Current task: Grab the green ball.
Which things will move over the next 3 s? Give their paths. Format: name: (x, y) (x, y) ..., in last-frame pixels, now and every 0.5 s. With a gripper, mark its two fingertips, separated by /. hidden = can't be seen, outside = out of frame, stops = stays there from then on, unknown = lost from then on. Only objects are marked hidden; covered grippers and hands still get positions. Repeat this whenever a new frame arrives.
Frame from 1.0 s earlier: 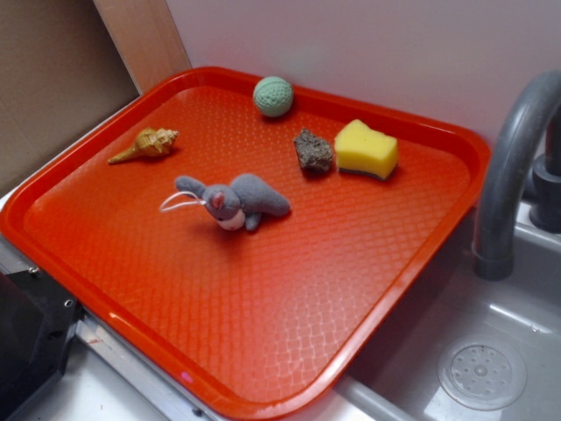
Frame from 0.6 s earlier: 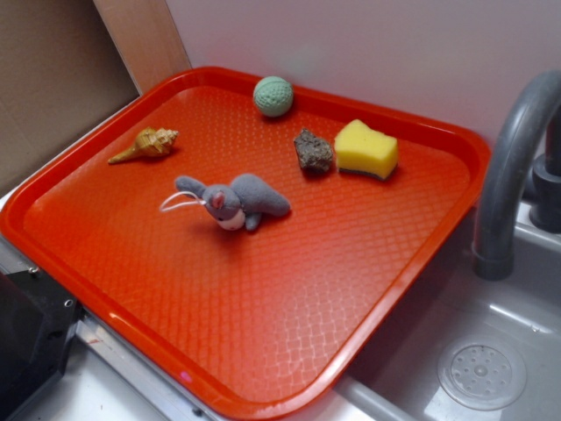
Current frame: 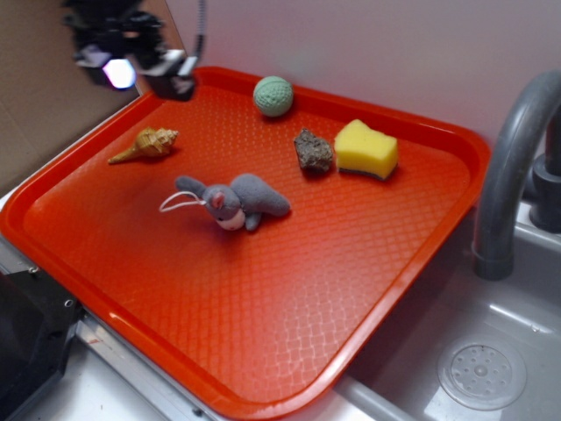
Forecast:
green ball: (273, 96) (273, 97) (273, 98) (272, 98) (254, 87) (200, 51) (120, 3)
robot's right gripper: (136, 78)/(184, 85) (230, 85)/(275, 94) (270, 106)/(314, 116) (279, 108)/(312, 119) (277, 106)/(300, 114) (213, 60)/(238, 66) outside

